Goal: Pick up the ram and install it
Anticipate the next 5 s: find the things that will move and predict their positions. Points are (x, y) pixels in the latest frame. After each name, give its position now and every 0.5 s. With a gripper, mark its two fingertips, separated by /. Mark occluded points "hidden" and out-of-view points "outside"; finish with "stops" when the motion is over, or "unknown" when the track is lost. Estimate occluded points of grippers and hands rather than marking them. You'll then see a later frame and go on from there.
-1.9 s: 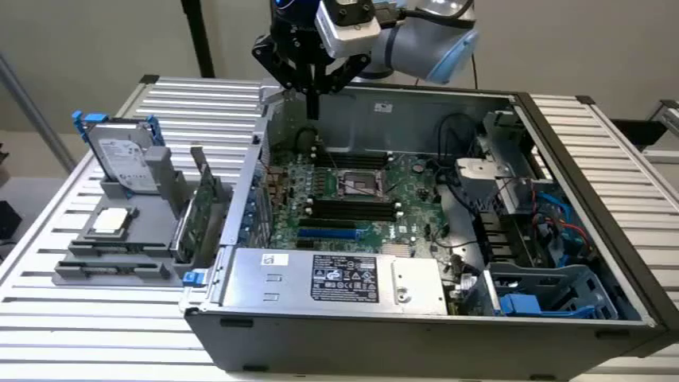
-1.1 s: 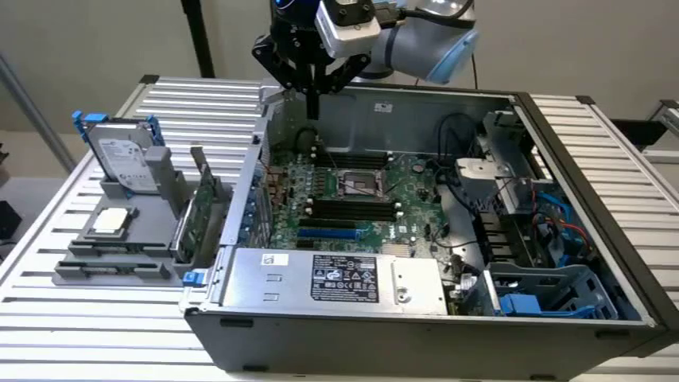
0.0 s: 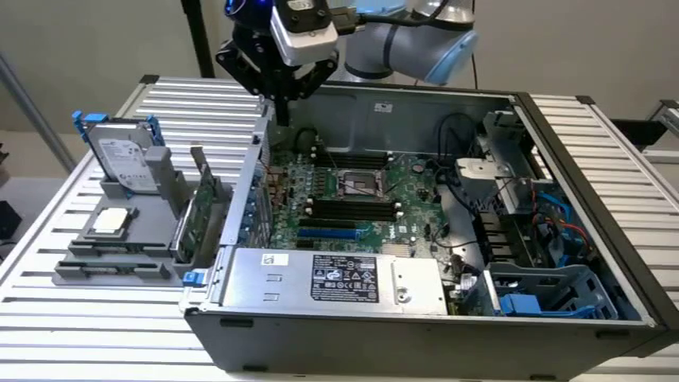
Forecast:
gripper: (286, 121)/(286, 121) (266, 125)/(266, 125) (246, 129)/(246, 129) (226, 133)/(226, 133) (206, 137)/(206, 137) (185, 141)/(185, 141) (164, 145)/(164, 145) (142, 149)/(142, 149) (122, 153)/(122, 153) (103, 158)/(103, 158) (86, 163)/(86, 163)

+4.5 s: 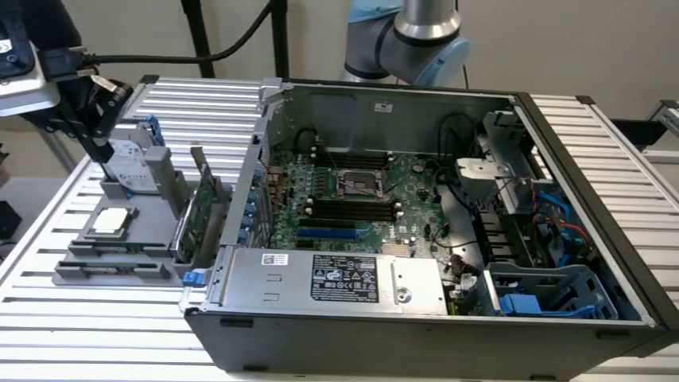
gripper: (103, 158)/(103, 158) (86, 163)/(86, 163) (72, 167)/(72, 167) (65, 171)/(65, 171) stops

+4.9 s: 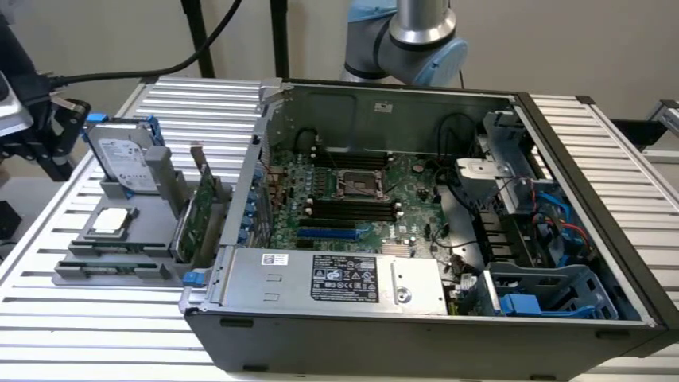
gripper: (65, 175)/(65, 175) (65, 177)/(65, 177) (65, 179)/(65, 179) (64, 181)/(64, 181) (65, 184)/(65, 184) (67, 188)/(67, 188) (69, 192)/(69, 192) (70, 196)/(70, 196) (72, 200)/(72, 200) (74, 204)/(74, 204) (76, 208)/(76, 208)

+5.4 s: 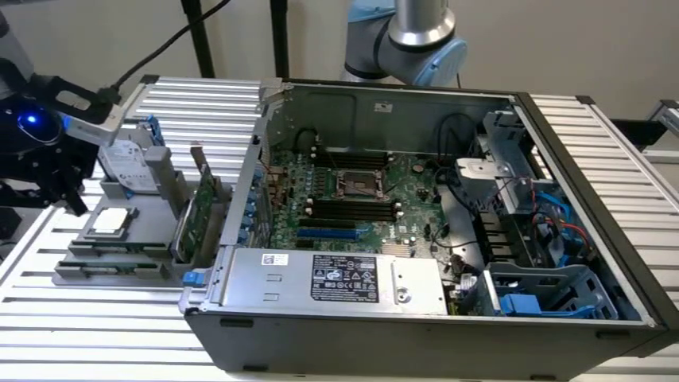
gripper: (77, 211)/(77, 211) (79, 215)/(79, 215) (81, 219)/(81, 219) (83, 223)/(83, 223) (84, 227)/(84, 227) (85, 231)/(85, 231) (85, 238)/(85, 238) (90, 245)/(90, 245) (96, 248)/(96, 248) (110, 220)/(78, 274) (113, 224)/(82, 278)

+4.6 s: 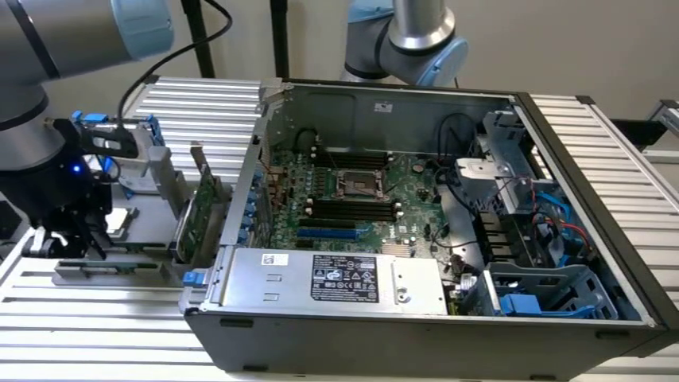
gripper: (111, 221)/(79, 275) (113, 225)/(83, 279) (115, 229)/(86, 283) (118, 233)/(90, 286) (120, 236)/(94, 290) (121, 238)/(96, 292) (122, 237)/(97, 290) (122, 237)/(98, 290) (114, 268)/(114, 268) stops

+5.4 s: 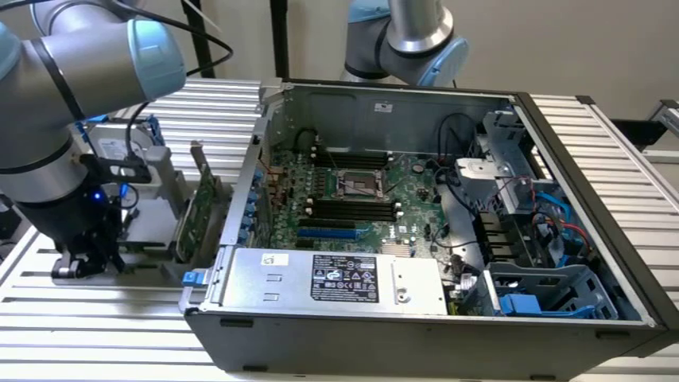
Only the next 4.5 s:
green RAM stick: (109, 268) (109, 268) (109, 268) (107, 266) (104, 263) (100, 258) (95, 250) (92, 244) (96, 237) (98, 233)
gripper: (113, 270)/(113, 270) (113, 271)/(113, 271) (113, 271)/(113, 271) (113, 271)/(113, 271) (111, 268)/(111, 268) (106, 261)/(106, 261) (100, 252)/(100, 252) (97, 245)/(97, 245) (99, 238)/(99, 238) (104, 231)/(104, 231)

